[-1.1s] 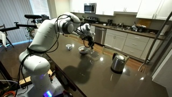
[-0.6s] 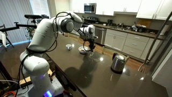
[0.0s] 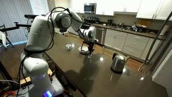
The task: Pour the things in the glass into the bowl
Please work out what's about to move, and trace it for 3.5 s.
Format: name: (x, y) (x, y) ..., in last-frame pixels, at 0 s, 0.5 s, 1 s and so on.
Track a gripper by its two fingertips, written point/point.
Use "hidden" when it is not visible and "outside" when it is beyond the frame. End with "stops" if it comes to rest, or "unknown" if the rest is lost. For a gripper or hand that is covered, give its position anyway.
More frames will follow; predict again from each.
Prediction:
clear glass: (90, 55) (90, 56) (90, 56) (91, 57) stops
gripper: (91, 54)/(91, 54) (90, 55)/(90, 55) (91, 56)/(91, 56) (92, 57)/(92, 57) (92, 58)/(92, 58) (93, 58)/(92, 57) (94, 58)/(91, 56) (95, 55)/(91, 53)

